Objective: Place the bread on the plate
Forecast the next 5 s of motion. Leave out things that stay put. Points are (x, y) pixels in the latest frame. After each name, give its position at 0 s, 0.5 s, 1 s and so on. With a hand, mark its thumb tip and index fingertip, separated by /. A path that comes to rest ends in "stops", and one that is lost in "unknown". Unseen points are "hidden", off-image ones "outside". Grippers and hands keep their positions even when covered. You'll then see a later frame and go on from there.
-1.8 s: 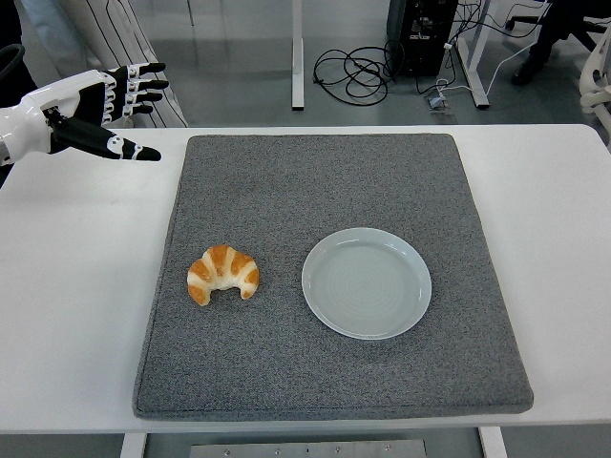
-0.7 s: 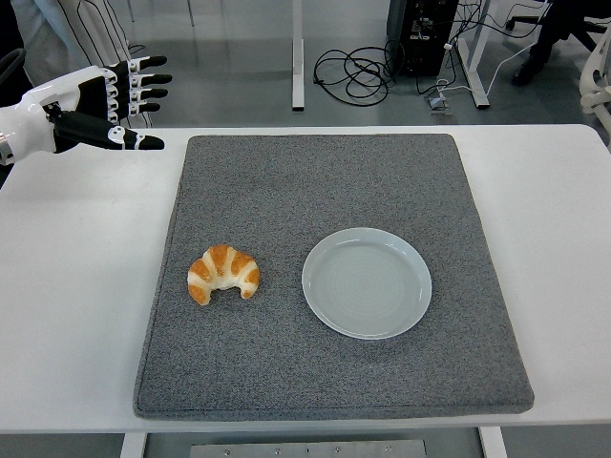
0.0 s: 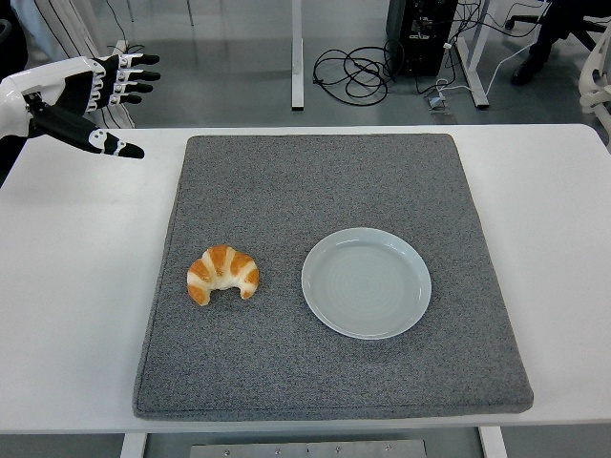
croissant: (223, 272) (223, 272) (223, 272) (223, 272) (223, 272) (223, 272) (223, 272) (222, 274) (223, 257) (222, 243) (226, 198)
black and white robot hand: (143, 155)/(158, 59) (142, 175)/(176, 79) (144, 211)/(193, 120) (167, 254)/(215, 168) (195, 284)/(237, 201) (212, 310)/(251, 227) (216, 309)/(254, 225) (211, 294)/(242, 234) (217, 272)/(242, 228) (217, 258)/(241, 220) (221, 215)/(244, 175)

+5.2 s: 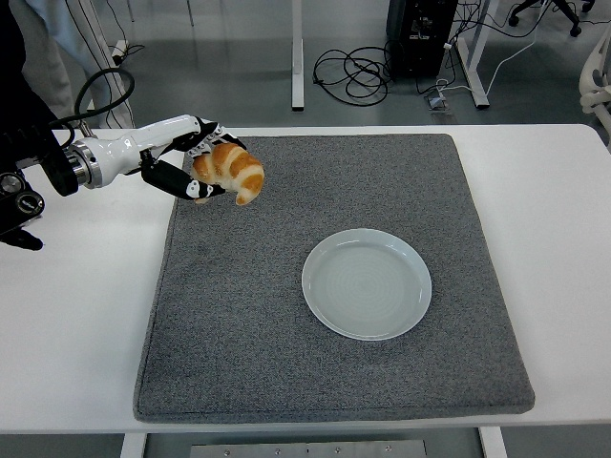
croissant: (228, 172) (279, 165) (347, 200) (385, 236) (386, 259) (382, 271) (379, 272) (375, 274) (361, 275) stops
black and white robot hand: (224, 190)/(246, 149) (272, 183)/(300, 141) (338, 217)/(369, 178) (375, 251)/(404, 215) (377, 272)/(405, 238) (373, 285)/(400, 250) (371, 287)/(398, 250) (366, 289)/(396, 247) (358, 294)/(388, 217) (347, 254)/(373, 169) (306, 164)/(315, 77)

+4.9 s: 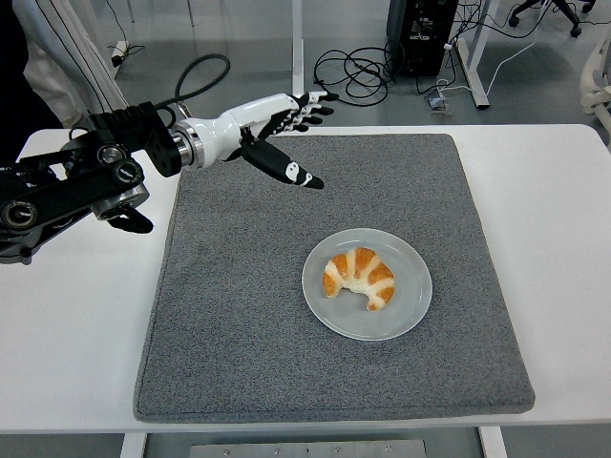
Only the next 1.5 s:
black and white robot hand: (323, 185)/(338, 96) (259, 103)/(250, 22) (207, 52)/(179, 0) (142, 37)/(111, 0)

